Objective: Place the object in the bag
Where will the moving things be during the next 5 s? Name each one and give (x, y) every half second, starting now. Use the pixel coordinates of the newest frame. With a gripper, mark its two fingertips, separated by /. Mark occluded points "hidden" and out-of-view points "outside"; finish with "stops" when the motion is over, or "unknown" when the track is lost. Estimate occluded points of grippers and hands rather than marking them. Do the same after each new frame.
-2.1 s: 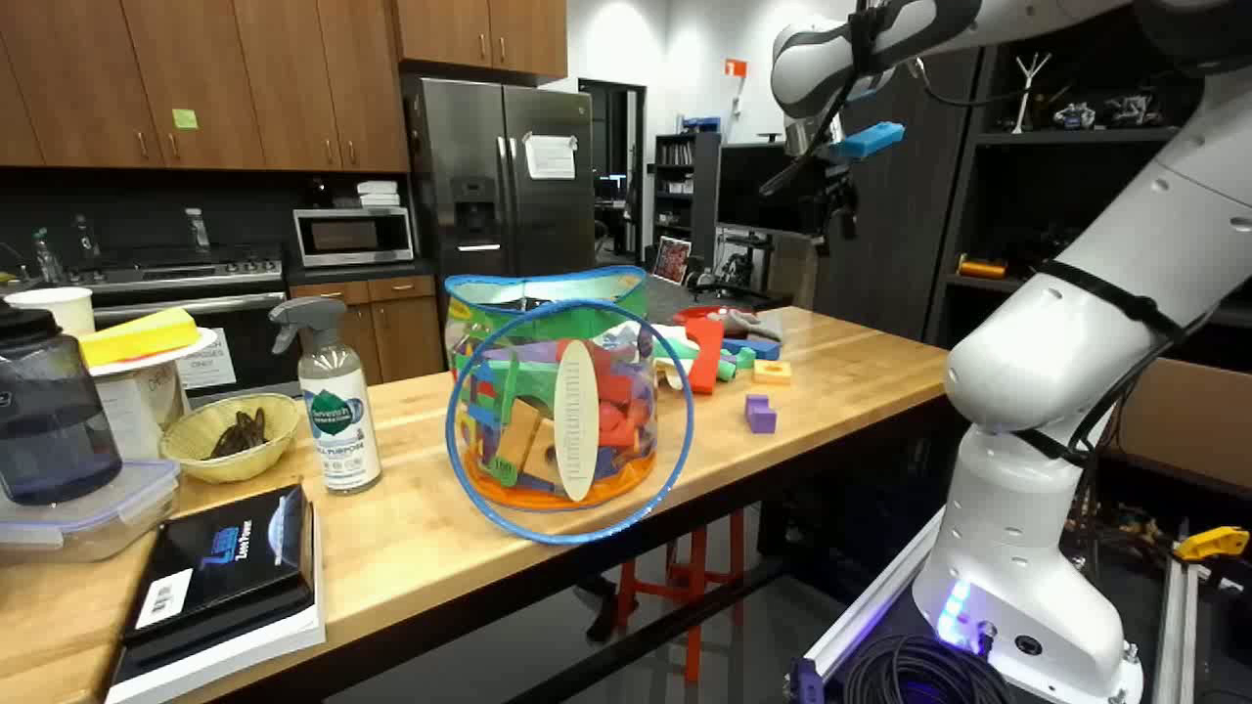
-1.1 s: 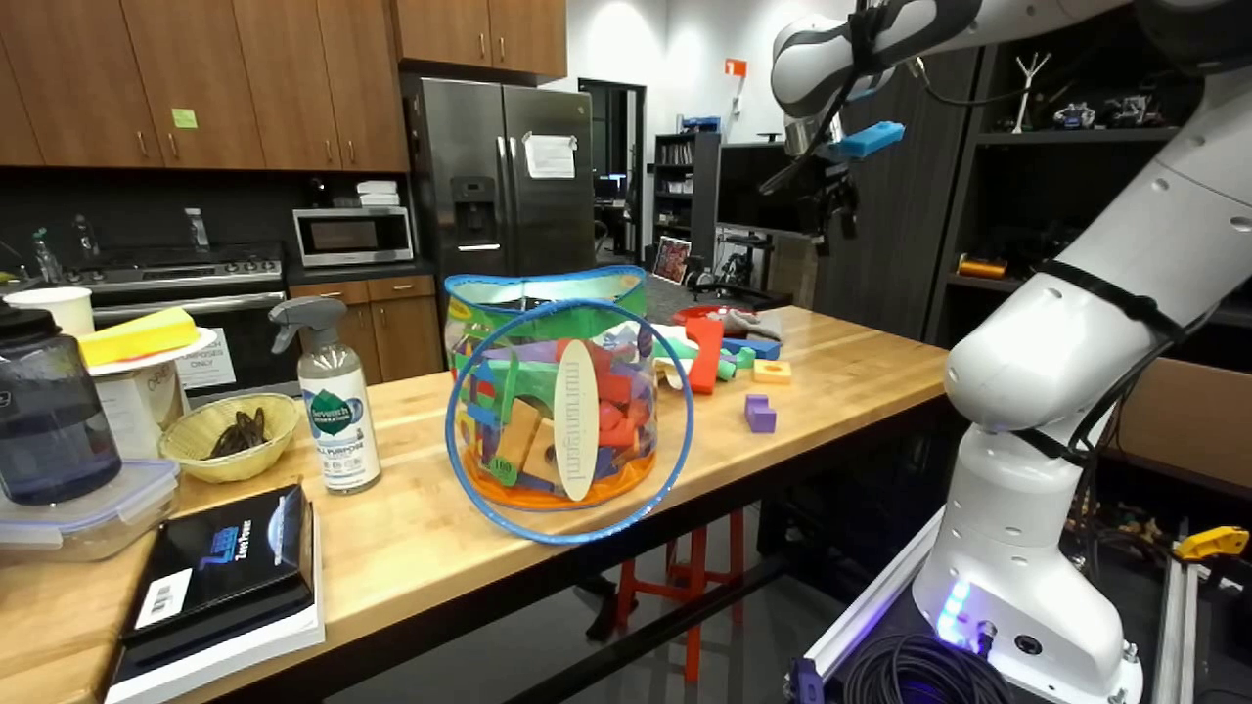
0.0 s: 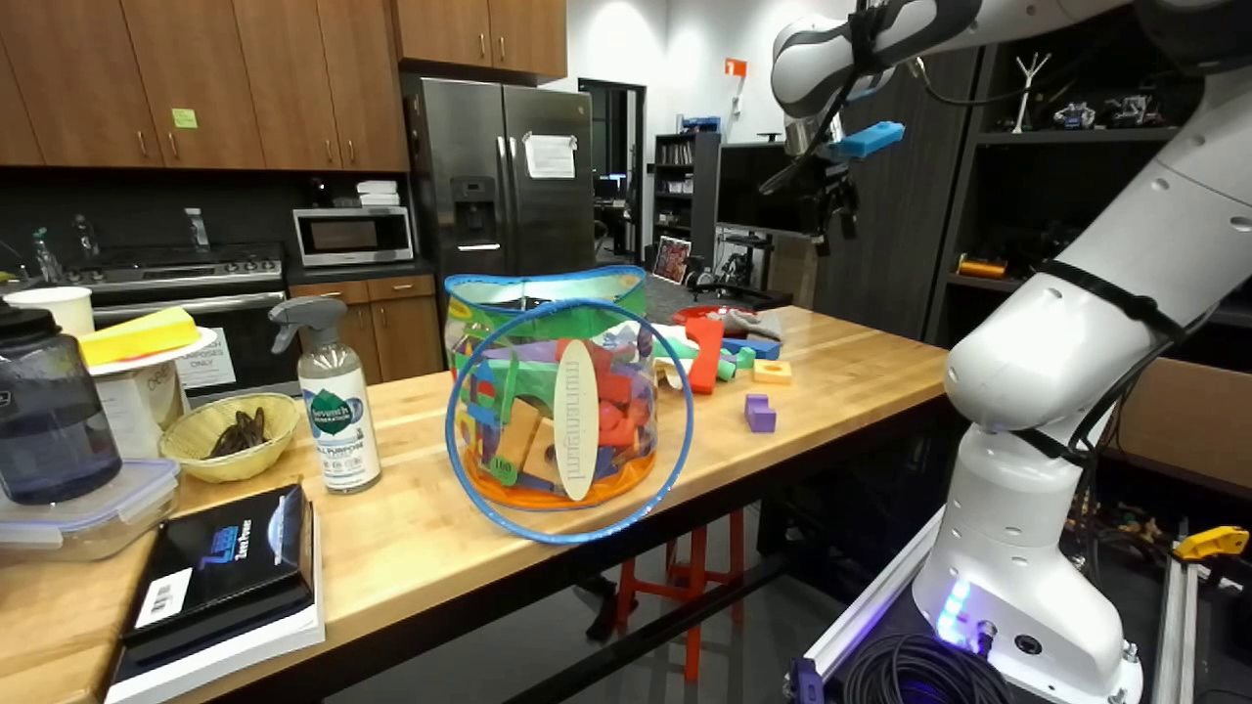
gripper: (849, 241)/(825, 257) (849, 241)/(825, 257) (849, 241)/(825, 257) (847, 243)/(823, 259) (839, 251)/(814, 267) (815, 267)/(792, 285) (810, 295)/(792, 313) (788, 326)/(774, 343) (779, 333)/(769, 351) (774, 332)/(767, 350) (767, 335)/(763, 350)

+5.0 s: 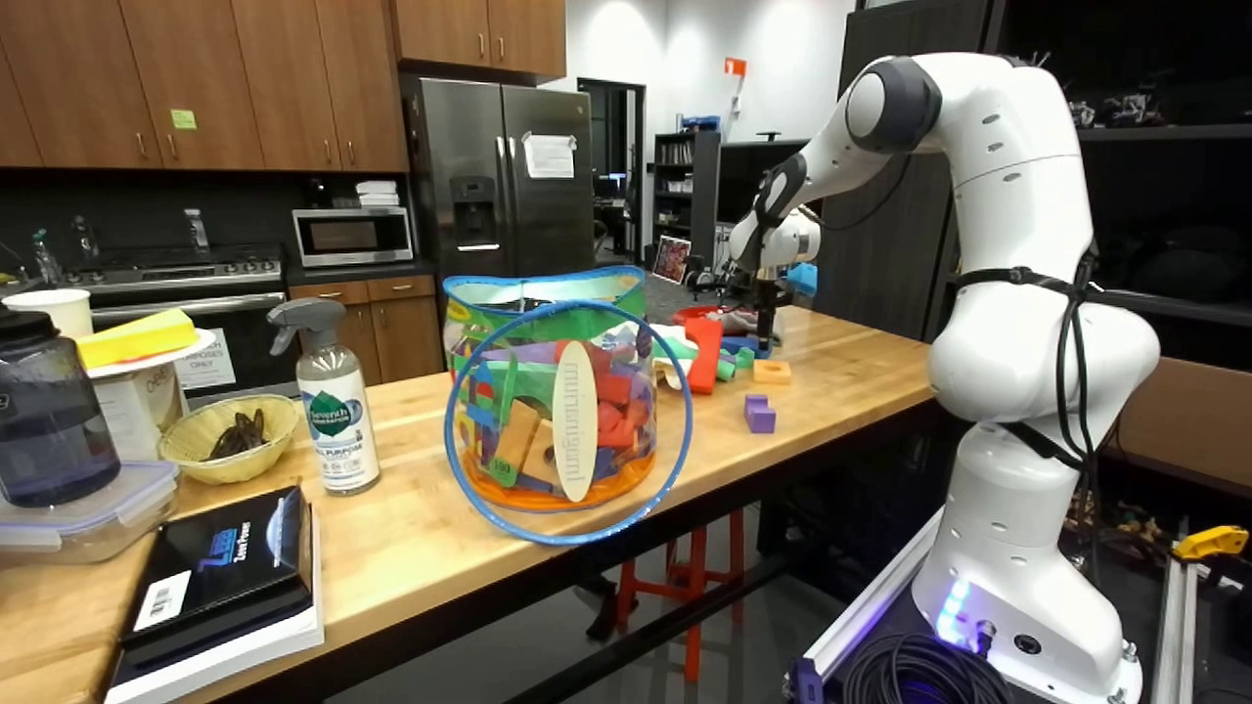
blue triangular foam block: (751, 348) (745, 346) (743, 346) (746, 342) (748, 339) (745, 330) (734, 311) (718, 289) (700, 263) (687, 238) (661, 218)
gripper: (767, 335)/(763, 350) (761, 349)/(759, 363) (757, 350)/(755, 364) (756, 348)/(756, 359) (767, 339)/(767, 345) (765, 329)/(766, 334) (761, 301)/(763, 306) (743, 283)/(745, 288) (730, 256)/(731, 261) (717, 231)/(719, 236) (690, 214)/(693, 219)

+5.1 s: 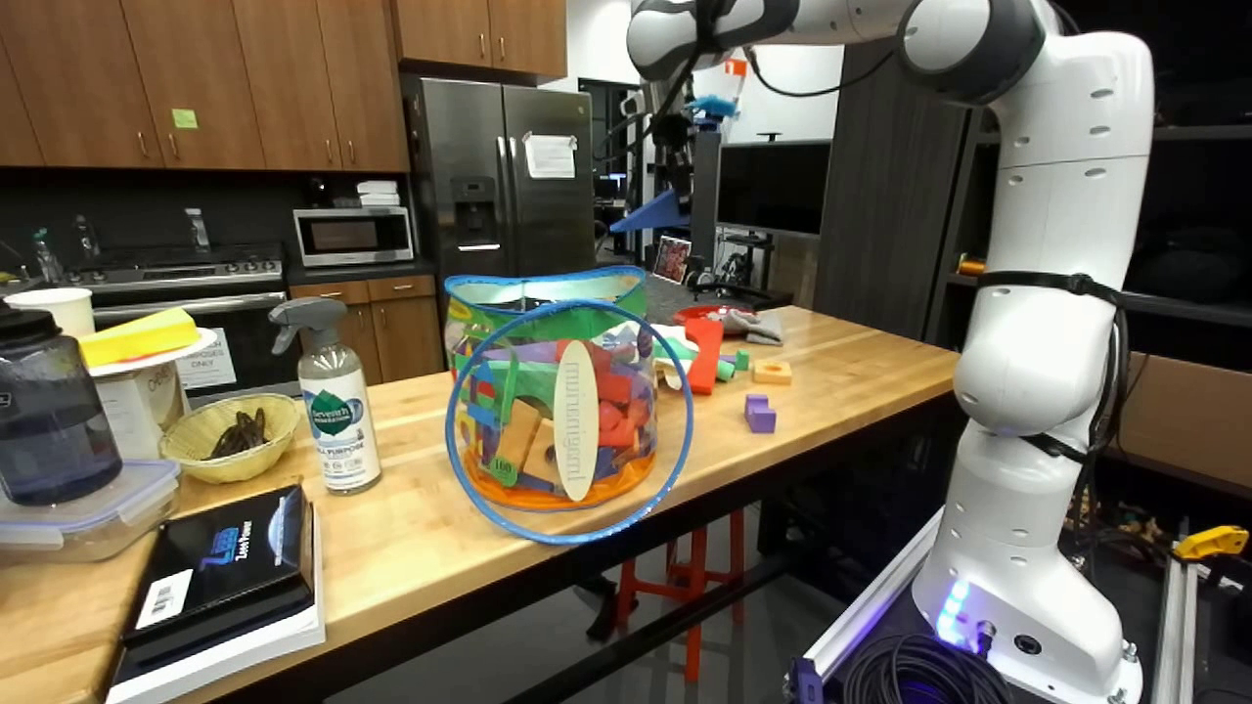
blue triangular foam block: (653, 213) (622, 195) (593, 203) (565, 213) (540, 226) (545, 264) (540, 344) (538, 371) stops
gripper: (682, 209)/(685, 214) (652, 193)/(656, 198) (624, 183)/(629, 189) (585, 183)/(593, 190) (569, 222)/(578, 229) (577, 257)/(587, 263) (581, 275)/(597, 284) (580, 274)/(597, 284) (582, 266)/(604, 280) (600, 249)/(616, 263) (639, 265)/(648, 278)

